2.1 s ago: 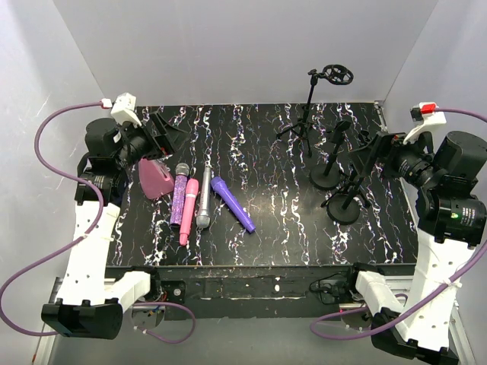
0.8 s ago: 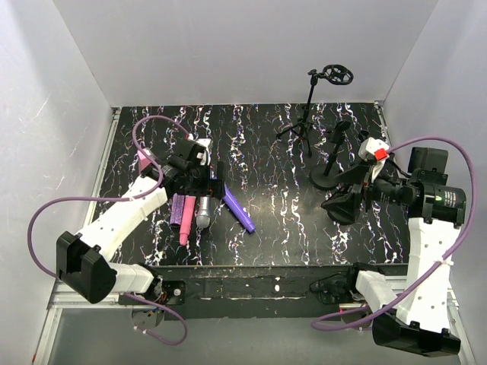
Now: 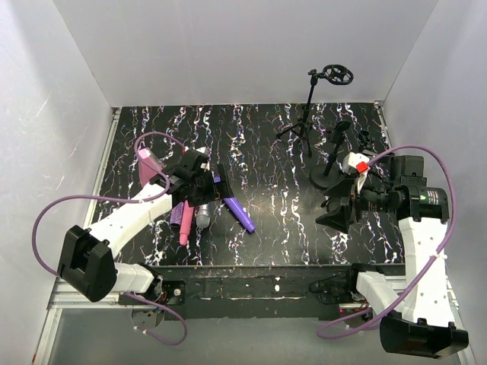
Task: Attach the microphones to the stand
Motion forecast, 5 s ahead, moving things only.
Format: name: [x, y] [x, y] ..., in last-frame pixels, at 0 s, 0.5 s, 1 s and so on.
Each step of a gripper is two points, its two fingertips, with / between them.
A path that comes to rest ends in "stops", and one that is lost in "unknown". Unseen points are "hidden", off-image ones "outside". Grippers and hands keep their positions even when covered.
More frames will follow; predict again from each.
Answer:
purple microphone: [232, 204] [232, 204] [232, 204] [233, 205] [234, 184] [240, 173] [247, 166] [253, 159] [256, 157] [268, 152] [276, 146]
robot's left gripper: [211, 202]/[234, 196] [217, 207]/[238, 197] [222, 204]/[235, 198] [227, 201]/[234, 197] [232, 174]/[239, 171] [244, 160]/[250, 161] [255, 155]/[260, 157] [258, 150]/[261, 153] [260, 149]/[263, 151] [273, 146]/[276, 148] [280, 134]/[284, 136]
robot's right gripper: [315, 219]/[323, 195] [315, 220]/[322, 195] [314, 221]/[322, 196] [314, 221]/[322, 196] [314, 219]/[321, 194] [312, 210]/[315, 185] [301, 206]/[302, 182] [296, 201]/[297, 179] [292, 200]/[292, 179] [281, 188]/[280, 173] [276, 180]/[274, 174]

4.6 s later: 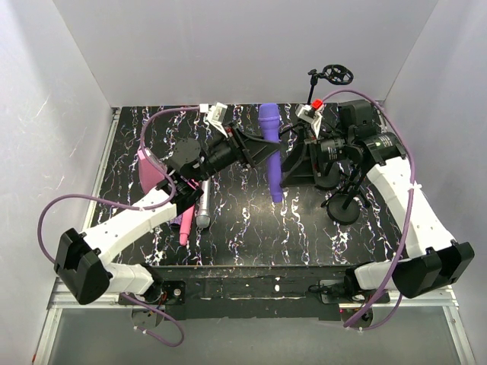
purple microphone: [272, 151] [277, 145] [281, 144] [294, 135] [301, 132] [298, 141] [283, 155] [264, 169] [258, 181] [268, 184] [275, 178]
robot's left gripper: [276, 142]/[280, 144] [281, 135]/[286, 137] [280, 137]/[290, 141] [283, 138]/[294, 149] [301, 131]/[309, 140] [306, 139]/[308, 143] [290, 158]/[293, 161] [263, 172]/[267, 176] [263, 186]/[266, 190] [273, 185]/[277, 190] [280, 181]/[283, 186]
robot's right gripper: [279, 184]/[278, 171] [275, 177]/[274, 173] [276, 176]/[275, 173] [296, 158]/[297, 150] [294, 166]/[295, 159] [292, 172]/[292, 166] [289, 189]/[287, 178] [295, 203]/[294, 182] [295, 188]/[296, 165] [285, 161]/[287, 147] [271, 160]/[274, 150]

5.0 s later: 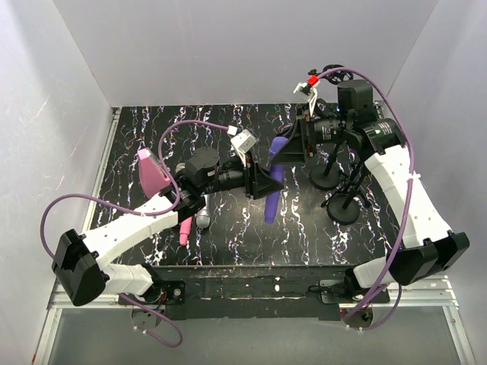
purple microphone: [275, 178] [275, 178] [310, 102] [344, 47] [360, 28] [358, 37] [356, 39] [353, 46] [349, 52] [343, 65] [337, 77]
robot's left gripper: [280, 181]/[283, 186] [280, 181]/[283, 185] [243, 160]/[261, 174] [230, 170]/[252, 180] [235, 172]/[257, 180] [235, 172]/[257, 180] [236, 172]/[258, 181] [238, 172]/[260, 182] [240, 173]/[261, 182] [240, 173]/[261, 182] [235, 176]/[255, 185]
robot's right gripper: [271, 160]/[274, 150] [269, 158]/[272, 152] [309, 85]/[316, 79] [345, 16]/[362, 13] [358, 10]/[378, 8] [357, 19]/[375, 18] [355, 23]/[372, 22] [354, 27]/[370, 26] [347, 31]/[363, 31] [343, 42]/[358, 42] [333, 58]/[351, 59]

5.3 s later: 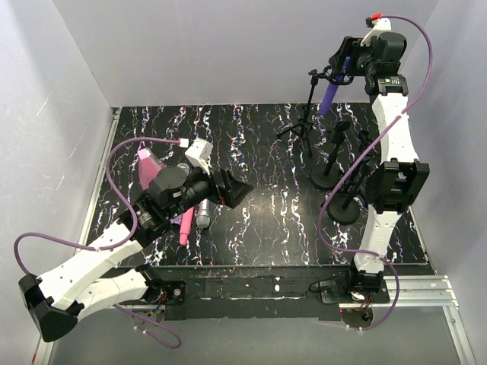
black round-base microphone stand: [330, 160] [330, 160] [330, 160] [330, 160] [330, 160] [330, 160] [330, 160] [330, 160] [328, 159] [285, 169] [253, 176]
robot's left gripper: [232, 176]/[253, 186] [232, 178]/[253, 188] [231, 179]/[251, 190] [234, 183]/[254, 195] [259, 188]/[273, 204] [272, 188]/[286, 202] [300, 170]/[313, 184] [322, 150]/[334, 165] [339, 155]/[341, 158] [287, 160]/[289, 163] [260, 186]/[261, 190]
robot's right gripper: [331, 59]/[352, 59] [336, 47]/[360, 46] [333, 58]/[357, 56] [322, 105]/[342, 91] [323, 137]/[341, 122] [325, 144]/[342, 130] [329, 141]/[345, 130] [335, 137]/[350, 127] [338, 137]/[352, 128] [337, 141]/[351, 130] [330, 147]/[341, 135]

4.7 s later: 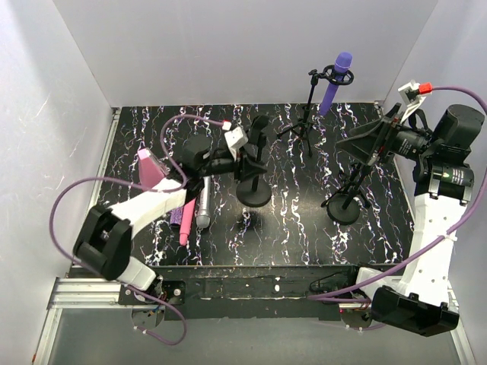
black round-base microphone stand: [256, 170] [252, 181] [250, 189] [249, 194] [244, 204] [240, 212] stops
robot's left gripper: [266, 166]/[267, 170] [258, 186]/[260, 190] [261, 182]/[263, 185] [257, 192]/[259, 195] [250, 186]/[257, 200] [235, 184]/[247, 206] [227, 192]/[241, 212] [218, 194]/[234, 212] [213, 197]/[229, 217] [211, 197]/[227, 219] [219, 195]/[233, 218]
robot's right gripper: [336, 143]/[348, 131] [326, 152]/[335, 139] [321, 159]/[328, 144] [317, 166]/[322, 149] [313, 175]/[317, 156] [308, 182]/[311, 162] [300, 190]/[301, 169] [295, 197]/[294, 177] [288, 202]/[286, 185] [274, 200]/[273, 187] [260, 186]/[264, 181]

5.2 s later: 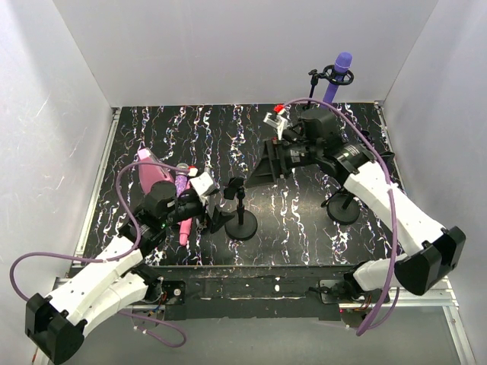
robot's left gripper: [221, 192]/[235, 215] [217, 191]/[233, 213] [223, 194]/[238, 213] [238, 198]/[251, 214] [247, 202]/[250, 206] [243, 204]/[247, 208] [233, 198]/[248, 211] [224, 187]/[243, 202] [199, 192]/[224, 199] [186, 189]/[213, 190] [186, 190]/[213, 191]
robot's right gripper: [244, 184]/[253, 180] [225, 182]/[243, 179] [227, 183]/[237, 181] [234, 179]/[241, 180] [240, 177]/[245, 178] [249, 182]/[252, 185] [249, 173]/[257, 177] [273, 189]/[277, 176] [289, 198]/[293, 179] [289, 206]/[292, 188] [289, 205]/[292, 187]

